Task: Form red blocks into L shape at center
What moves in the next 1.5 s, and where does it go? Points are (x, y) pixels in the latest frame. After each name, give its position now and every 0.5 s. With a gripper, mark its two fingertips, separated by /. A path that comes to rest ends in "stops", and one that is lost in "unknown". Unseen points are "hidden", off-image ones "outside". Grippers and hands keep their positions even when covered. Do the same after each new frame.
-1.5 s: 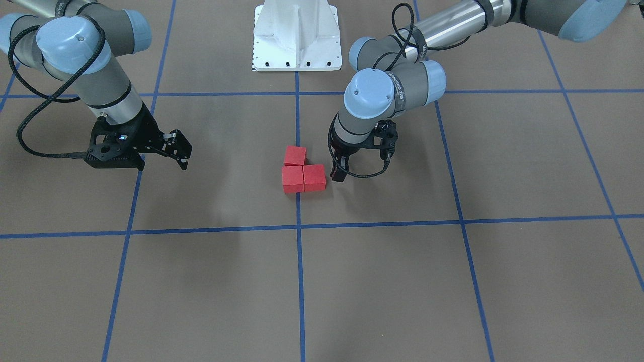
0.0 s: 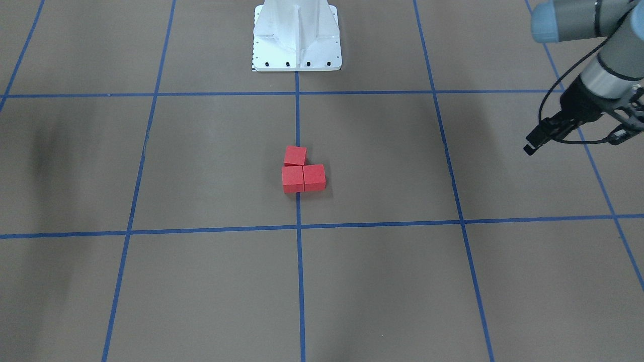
robot's left gripper: (550, 140)/(522, 154) (643, 138)/(605, 140) outside/(629, 139) outside/(623, 134)

